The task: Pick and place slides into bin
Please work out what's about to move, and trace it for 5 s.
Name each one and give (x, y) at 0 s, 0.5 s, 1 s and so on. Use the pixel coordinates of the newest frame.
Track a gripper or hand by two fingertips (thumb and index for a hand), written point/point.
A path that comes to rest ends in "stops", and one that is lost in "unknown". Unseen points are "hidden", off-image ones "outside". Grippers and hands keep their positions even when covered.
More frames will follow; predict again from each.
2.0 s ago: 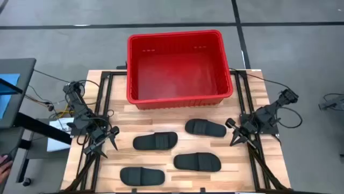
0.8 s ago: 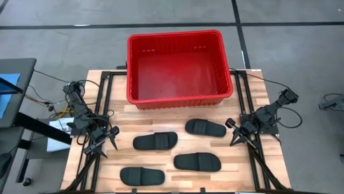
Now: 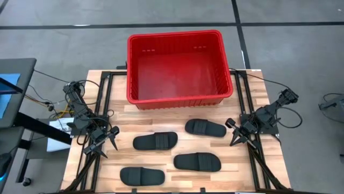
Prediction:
robot's left gripper: (117, 151)/(108, 158) (120, 146)/(113, 155) (117, 119)/(112, 129) (114, 105)/(109, 115) (114, 105)/(110, 115) (112, 101)/(109, 109) (112, 118)/(109, 126) (111, 131)/(108, 141) (113, 129)/(109, 138) (119, 133)/(114, 142) (114, 154)/(110, 163)

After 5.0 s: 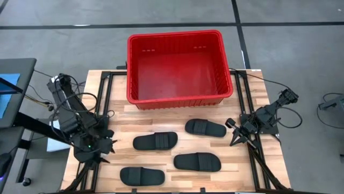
black slide sandal: (142, 176) (142, 176) (142, 176) (142, 177) (141, 180) (143, 182) (149, 164) (157, 142) (164, 120) (160, 93) (152, 65)
robot's left gripper: (114, 154)/(110, 163) (116, 160)/(114, 169) (122, 166)/(123, 174) (123, 166)/(125, 174) (125, 167)/(126, 169) (127, 169)/(127, 169) (123, 149)/(123, 149) (135, 139)/(135, 139) (142, 104)/(142, 104) (134, 62)/(134, 62) (128, 34)/(128, 34)

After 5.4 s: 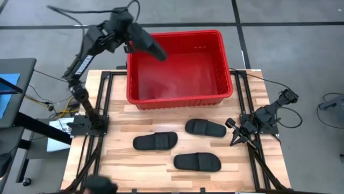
black slide sandal: (146, 43) (146, 54) (148, 68) (150, 79) (148, 84) (149, 84) (149, 84) (150, 85) stops
hand on the left: outside outside (125, 192)/(123, 180) (133, 193)/(131, 187) (137, 193)/(135, 185) (137, 193)/(135, 182) (137, 192)/(134, 178) (138, 192)/(136, 178) (134, 192)/(132, 179) (131, 193)/(128, 179) (130, 193)/(126, 179)
robot's left gripper: (132, 28)/(132, 28) (142, 36)/(142, 36) (144, 51)/(144, 51) (145, 65)/(145, 65) (148, 66)/(148, 66) (149, 64)/(149, 66) (148, 64)/(148, 66) (151, 65)/(150, 67) (152, 63)/(151, 67) (150, 58)/(149, 64) (145, 45)/(146, 52)

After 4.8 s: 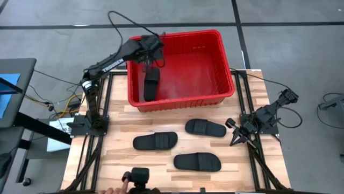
robot's left gripper: (149, 51)/(149, 57) (139, 45)/(142, 52) (128, 74)/(127, 82) (126, 76)/(125, 85) (129, 81)/(128, 90) (121, 81)/(118, 89) (109, 76)/(105, 85) (113, 75)/(111, 84) (119, 67)/(119, 76) (120, 81)/(118, 91) (119, 82)/(116, 92)
robot's right gripper: (230, 146)/(230, 146) (230, 146)/(230, 146) (230, 146)/(230, 146) (228, 144)/(228, 144) (232, 139)/(232, 139) (224, 118)/(224, 118) (226, 111)/(226, 111) (229, 109)/(229, 109) (231, 121)/(231, 121) (218, 119)/(218, 119) (211, 124)/(211, 124)

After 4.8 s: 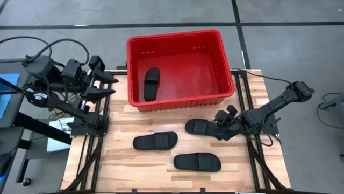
robot's right gripper: (214, 121)/(214, 121) (207, 125)/(207, 125) (206, 126)/(206, 124) (209, 126)/(210, 121) (208, 127)/(207, 121) (206, 128)/(205, 122) (207, 127)/(205, 122) (205, 125)/(204, 119) (203, 128)/(201, 123) (201, 121)/(201, 120) (201, 122)/(201, 122)

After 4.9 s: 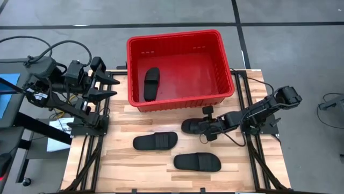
black slide sandal: (202, 127) (201, 130) (203, 128) (204, 112) (205, 86) (204, 74) (203, 73) stops
robot's left gripper: (120, 83)/(117, 92) (123, 85)/(121, 93) (135, 90)/(133, 98) (135, 82)/(134, 90) (142, 82)/(142, 91) (156, 72)/(158, 81) (159, 53)/(163, 58) (173, 57)/(176, 60) (176, 58)/(179, 60) (174, 59)/(178, 59) (180, 64)/(183, 64)
robot's right gripper: (201, 122)/(201, 122) (201, 123)/(201, 123) (203, 122)/(203, 122) (208, 107)/(208, 107) (211, 76)/(211, 76) (212, 66)/(212, 66) (211, 66)/(211, 66) stops

